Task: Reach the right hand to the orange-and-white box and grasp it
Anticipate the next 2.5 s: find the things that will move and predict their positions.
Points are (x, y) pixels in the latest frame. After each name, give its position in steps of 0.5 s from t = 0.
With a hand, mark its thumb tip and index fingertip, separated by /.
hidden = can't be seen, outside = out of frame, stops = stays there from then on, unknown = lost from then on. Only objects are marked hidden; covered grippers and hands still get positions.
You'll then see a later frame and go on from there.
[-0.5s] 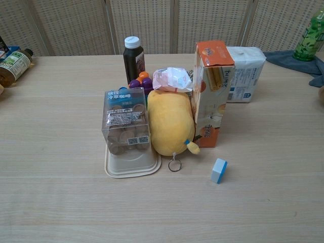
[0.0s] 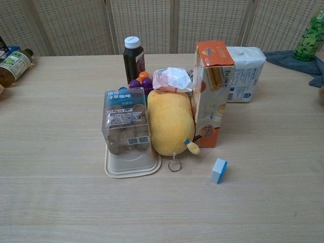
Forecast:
orange-and-white box: (211, 94) (211, 94) (211, 94) (211, 94) (214, 95) (218, 66)
right robot hand: outside (314, 112)/(298, 43) (251, 95)/(238, 34) (205, 88)/(198, 33) (207, 83)/(205, 42) (212, 55)/(212, 9)

